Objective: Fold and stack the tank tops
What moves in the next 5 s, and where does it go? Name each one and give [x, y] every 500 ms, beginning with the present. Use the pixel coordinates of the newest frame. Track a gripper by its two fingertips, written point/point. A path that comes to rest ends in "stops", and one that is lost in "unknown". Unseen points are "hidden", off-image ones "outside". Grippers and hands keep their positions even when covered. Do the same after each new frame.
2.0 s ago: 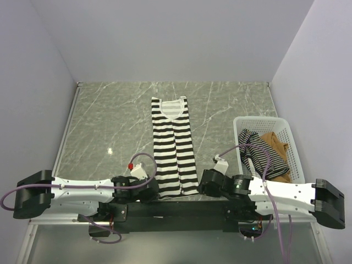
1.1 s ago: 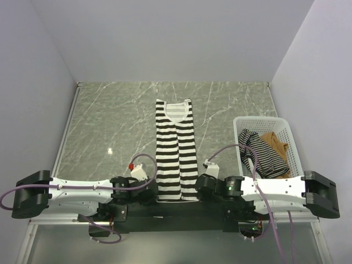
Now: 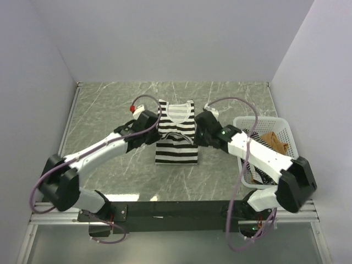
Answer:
wide-striped black and white tank top: [177, 134] [177, 132] [177, 132] [177, 132] [177, 132] [177, 132] [177, 132] [177, 136] [177, 149] [176, 147] [175, 138]
robot's left gripper: [160, 136]/[160, 136] [154, 127]/[163, 122] [154, 143]/[162, 139] [153, 155]/[161, 151] [153, 158]/[158, 155] [155, 157]/[157, 156] [157, 157]/[158, 157] [158, 159]/[158, 159] [158, 176]/[159, 176] [162, 171]/[162, 170] [160, 135]/[161, 134]
robot's right gripper: [195, 141]/[195, 141] [190, 126]/[198, 128] [194, 144]/[203, 146] [194, 154]/[202, 156] [194, 159]/[201, 160] [194, 159]/[199, 160] [192, 160]/[195, 161] [195, 162]/[195, 162] [197, 178]/[197, 178] [195, 170]/[195, 170] [192, 134]/[192, 134]

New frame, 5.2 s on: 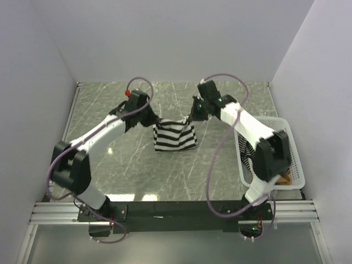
wide-striped black and white tank top: [174, 135] [172, 125] [172, 125] [172, 125] [171, 125] [159, 121] [133, 111] [108, 102] [101, 99] stops
robot's left gripper: [159, 120]/[159, 120] [147, 113]/[154, 107] [151, 119]/[159, 114] [148, 132]/[157, 128] [150, 128]/[157, 125] [148, 124]/[148, 124] [110, 111]/[110, 111] [91, 100]/[91, 100] [79, 92]/[85, 91] [90, 77]/[99, 73] [163, 101]/[182, 99]
robot's right gripper: [189, 119]/[189, 119] [182, 102]/[193, 104] [184, 118]/[193, 119] [186, 126]/[195, 127] [182, 129]/[191, 129] [179, 124]/[191, 124] [184, 133]/[197, 134] [188, 137]/[201, 138] [188, 137]/[200, 137] [197, 130]/[212, 133] [237, 126]/[251, 137]

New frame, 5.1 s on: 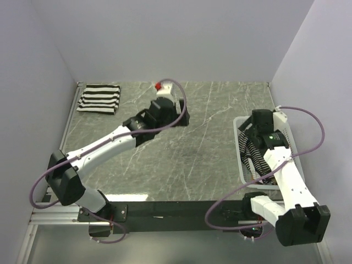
thin-striped black tank top: [261, 157] [261, 157] [261, 157] [248, 96] [203, 110] [178, 130] [178, 130] [178, 130] [178, 130] [177, 130] [174, 128]
robot's left gripper: [170, 115]/[188, 115] [165, 125]/[182, 127] [165, 128]/[182, 130] [159, 121]/[176, 121] [140, 114]/[158, 111] [147, 145]/[159, 142] [165, 147]/[174, 147] [171, 149]/[177, 150] [172, 151]/[175, 152] [174, 144]/[174, 144] [160, 116]/[160, 116]
robot's right gripper: [245, 128]/[258, 139] [242, 134]/[249, 141] [249, 135]/[249, 135] [266, 47]/[266, 47] [198, 92]/[207, 94] [192, 141]/[201, 143] [192, 159]/[198, 160] [193, 163]/[198, 164] [193, 164]/[199, 165] [192, 163]/[197, 164] [187, 161]/[194, 163]

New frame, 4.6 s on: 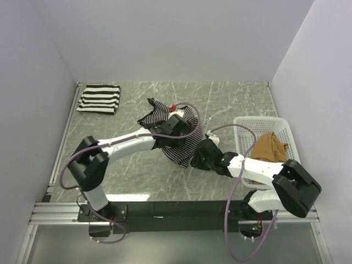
thin-striped black tank top: [177, 130] [173, 128] [170, 126] [170, 132] [167, 137] [166, 138] [165, 137] [165, 130] [172, 114] [167, 107] [168, 60]
robot's left gripper: [174, 142]/[174, 142] [161, 114]/[161, 114] [180, 93]/[180, 93] [180, 78]/[180, 78] [122, 135]/[122, 135] [121, 133]/[121, 133] [122, 132]/[122, 132] [118, 105]/[118, 105] [86, 73]/[86, 73] [131, 45]/[131, 45] [114, 43]/[114, 43]
robot's right gripper: [191, 163]/[196, 164] [187, 161]/[194, 163] [184, 158]/[191, 160] [190, 143]/[198, 146] [182, 158]/[191, 160] [191, 172]/[198, 173] [189, 171]/[190, 171] [206, 123]/[206, 123] [256, 74]/[256, 74] [208, 43]/[208, 43] [218, 55]/[218, 55]

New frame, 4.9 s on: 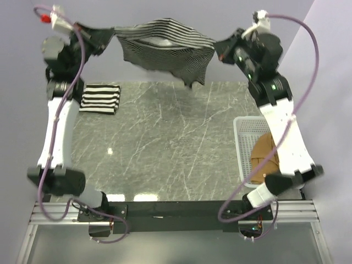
thin-striped black tank top: [168, 50] [171, 105] [173, 131] [173, 131] [173, 131] [173, 131] [172, 132] [175, 136] [178, 138] stops
robot's left gripper: [115, 30]/[115, 30] [127, 133]/[128, 132] [122, 142]/[127, 136] [100, 85]/[108, 79] [94, 72]/[102, 67] [98, 77]/[106, 72] [101, 81]/[109, 76] [116, 114]/[121, 108] [129, 127]/[134, 122] [130, 129]/[134, 126] [130, 129]/[134, 126]
robot's right gripper: [215, 43]/[215, 43] [214, 146]/[214, 146] [204, 154]/[211, 157] [139, 161]/[144, 161] [125, 167]/[131, 166] [125, 170]/[131, 168] [128, 170]/[128, 170] [152, 185]/[152, 185] [144, 186]/[149, 184] [138, 189]/[142, 187] [144, 190]/[148, 188]

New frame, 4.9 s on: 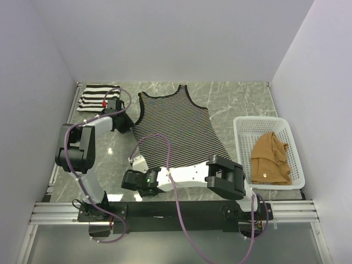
thin-striped black tank top: [179, 139] [178, 139] [177, 139] [174, 141] [170, 145] [170, 145] [170, 145] [169, 145] [174, 145] [178, 145] [178, 145]
robot's left gripper: [130, 129]/[134, 126] [130, 129]/[134, 126] [131, 129]/[133, 127] [127, 129]/[127, 129] [121, 119]/[123, 118] [122, 134]/[126, 131] [127, 132]/[127, 131] [123, 126]/[123, 126] [143, 121]/[143, 121] [156, 119]/[156, 119] [156, 121]/[162, 119]
robot's right gripper: [144, 190]/[148, 188] [145, 189]/[145, 189] [145, 191]/[145, 191] [140, 193]/[140, 193] [138, 187]/[138, 187] [137, 188]/[137, 188] [139, 189]/[139, 189] [143, 187]/[143, 187] [162, 185]/[162, 185] [173, 186]/[173, 186] [176, 184]/[180, 184]

